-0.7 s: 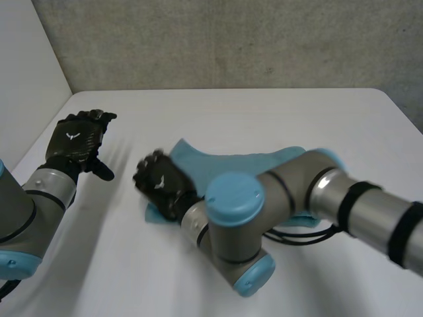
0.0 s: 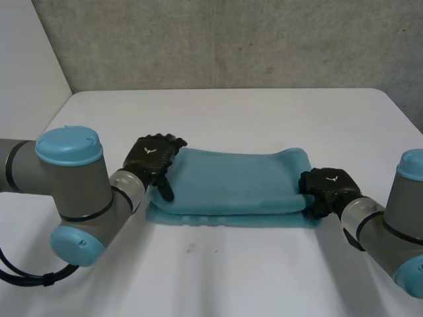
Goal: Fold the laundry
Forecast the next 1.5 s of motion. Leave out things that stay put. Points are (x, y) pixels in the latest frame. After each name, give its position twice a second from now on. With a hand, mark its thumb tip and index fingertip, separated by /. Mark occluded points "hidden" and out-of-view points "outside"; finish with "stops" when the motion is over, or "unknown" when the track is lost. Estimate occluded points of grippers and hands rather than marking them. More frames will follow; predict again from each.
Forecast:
teal towel: (233, 188) (212, 184) (212, 192) (211, 192)
left hand: (170, 199)/(186, 143) (140, 210)/(153, 147) (172, 157)/(177, 94) (177, 209)/(178, 161)
right hand: (307, 213)/(301, 191) (202, 176)/(184, 153) (226, 158)/(213, 97) (236, 205)/(231, 160)

